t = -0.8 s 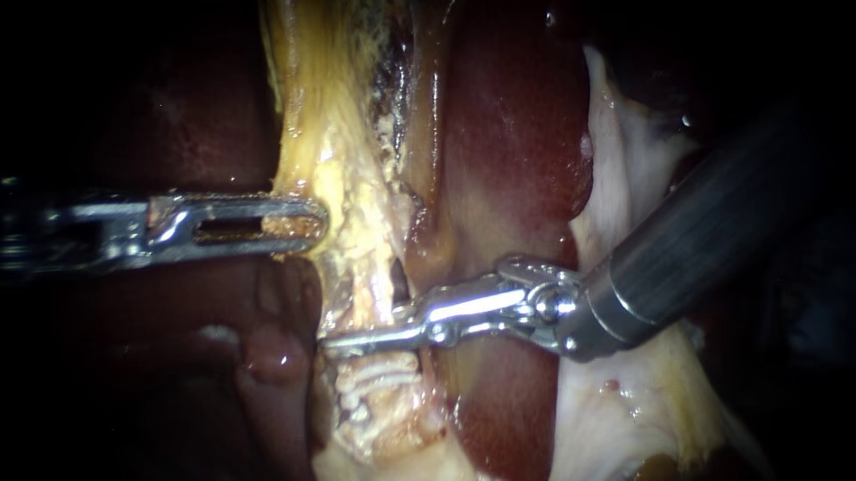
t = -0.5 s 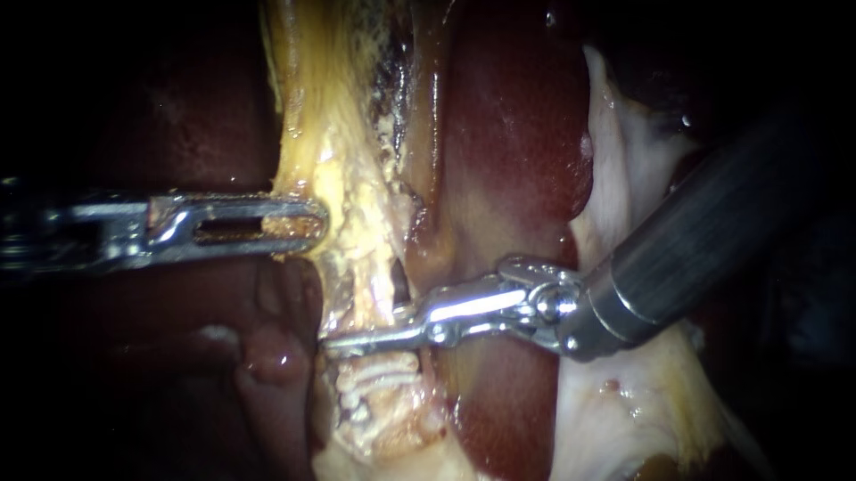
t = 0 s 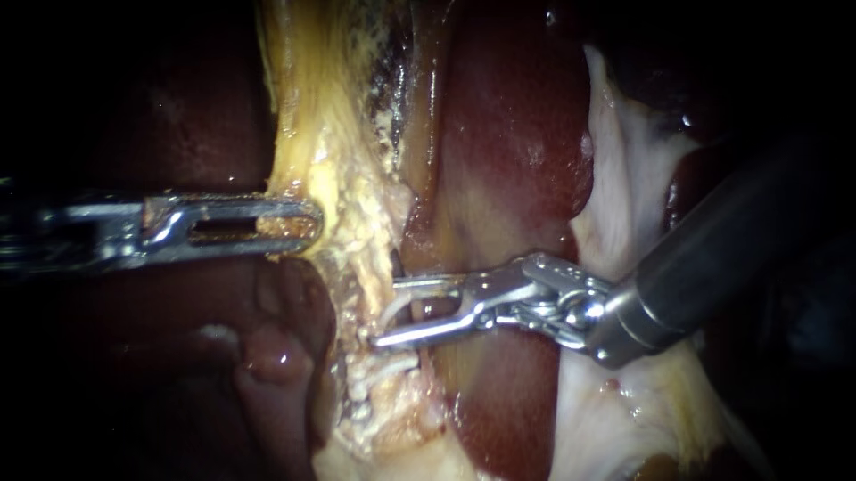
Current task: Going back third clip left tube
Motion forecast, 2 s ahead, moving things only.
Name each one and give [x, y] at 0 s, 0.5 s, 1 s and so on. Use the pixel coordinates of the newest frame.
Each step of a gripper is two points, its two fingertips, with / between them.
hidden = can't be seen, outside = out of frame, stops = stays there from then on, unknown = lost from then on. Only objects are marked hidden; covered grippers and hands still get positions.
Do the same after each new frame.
yellow gallbladder neck with tubes: [349, 203] [347, 204] [345, 204] [349, 204] [376, 199]
left gripper: [322, 224]/[317, 216] [319, 224]/[315, 216] [317, 224]/[312, 216] [322, 223]/[318, 215] [360, 213]/[355, 205]
right gripper: [369, 285]/[374, 343] [401, 276]/[409, 343] [433, 266]/[444, 342] [464, 255]/[477, 338] [488, 232]/[500, 320]

